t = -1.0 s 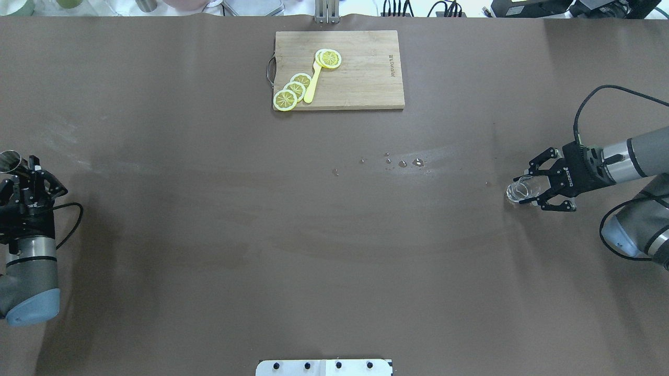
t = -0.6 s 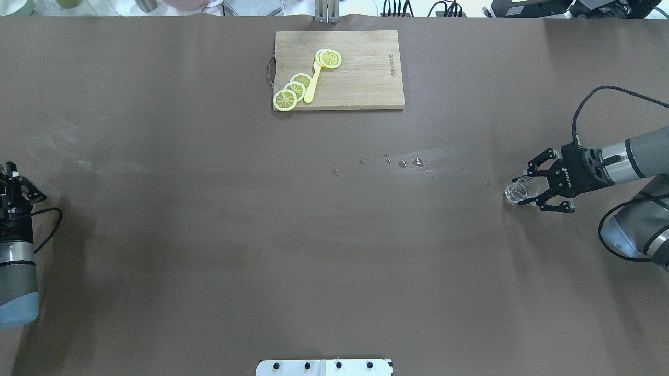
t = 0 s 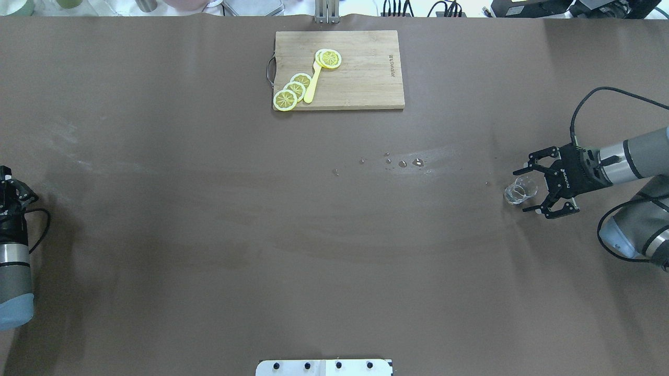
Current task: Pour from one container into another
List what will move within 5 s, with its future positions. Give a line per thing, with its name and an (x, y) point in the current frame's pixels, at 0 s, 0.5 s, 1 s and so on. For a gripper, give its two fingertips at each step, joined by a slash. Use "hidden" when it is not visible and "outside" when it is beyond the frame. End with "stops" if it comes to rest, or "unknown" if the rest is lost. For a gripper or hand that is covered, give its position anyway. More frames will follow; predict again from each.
robot's left gripper: outside/(5, 167) outside/(4, 169) outside/(14, 168) outside/(17, 165) outside/(16, 166) outside/(45, 177) (88, 184)/(136, 181) (183, 170)/(227, 181) (195, 125)/(237, 138) (140, 100)/(179, 108) (25, 104)/(67, 101)
robot's right gripper: (523, 209)/(515, 179) (525, 212)/(515, 176) (527, 212)/(518, 176) (532, 187)/(529, 153) (555, 136)/(564, 108) (591, 84)/(615, 65) (623, 74)/(662, 62) (652, 100)/outside outside outside outside

